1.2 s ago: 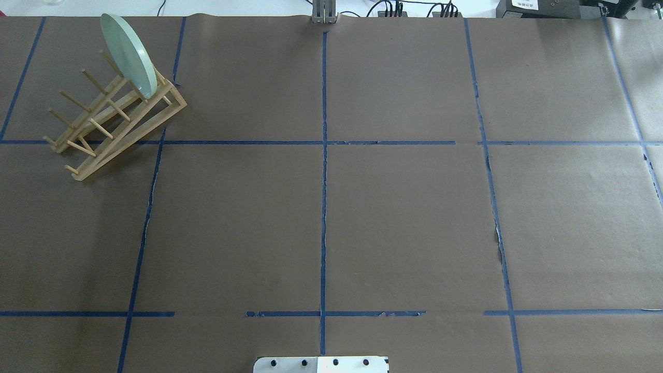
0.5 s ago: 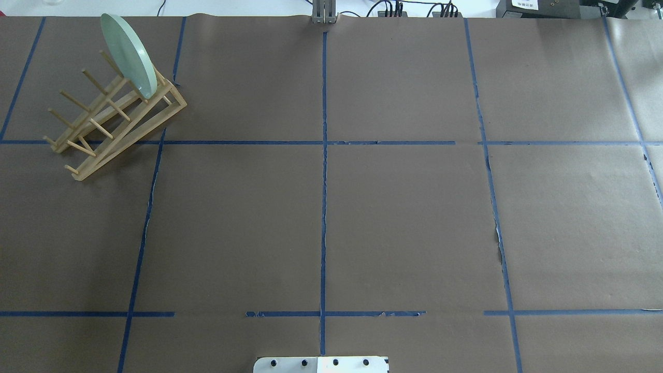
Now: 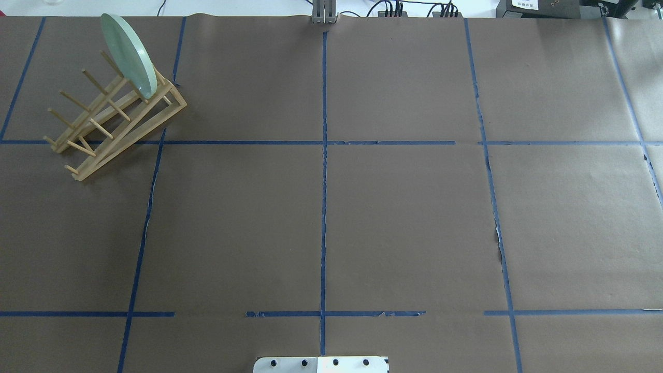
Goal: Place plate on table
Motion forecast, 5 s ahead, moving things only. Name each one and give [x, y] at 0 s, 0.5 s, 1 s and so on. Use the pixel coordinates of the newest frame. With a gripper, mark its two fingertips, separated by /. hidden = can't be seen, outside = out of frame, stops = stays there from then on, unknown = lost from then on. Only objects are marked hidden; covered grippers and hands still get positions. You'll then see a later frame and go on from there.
pale green plate: [128, 56] [128, 56] [128, 56] [128, 56] [128, 56] [128, 56] [127, 43] [123, 19] [133, 22] [168, 83] [202, 143]
robot's left gripper: outside outside [2, 16]/outside [89, 32]/outside [106, 40]/[112, 2] [116, 29]/[119, 9] [118, 17]/[119, 13] outside outside outside [241, 127]/[242, 126]

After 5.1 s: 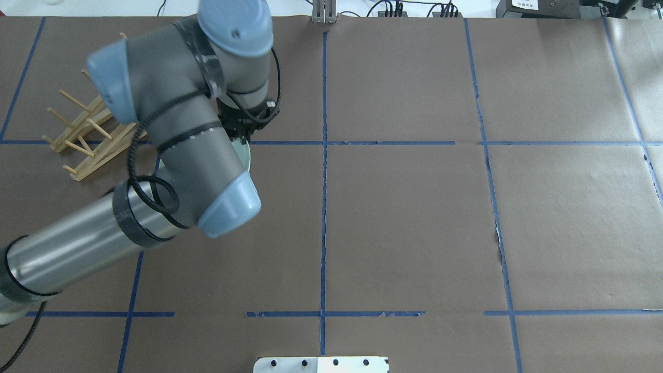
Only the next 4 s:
pale green plate: [207, 151] [221, 228] [229, 235] stops
robot's left gripper: [243, 142]/[244, 142] [261, 214]/[262, 213] [266, 222]/[267, 222] [247, 197]/[271, 192] [149, 84]/[198, 85] outside outside outside outside

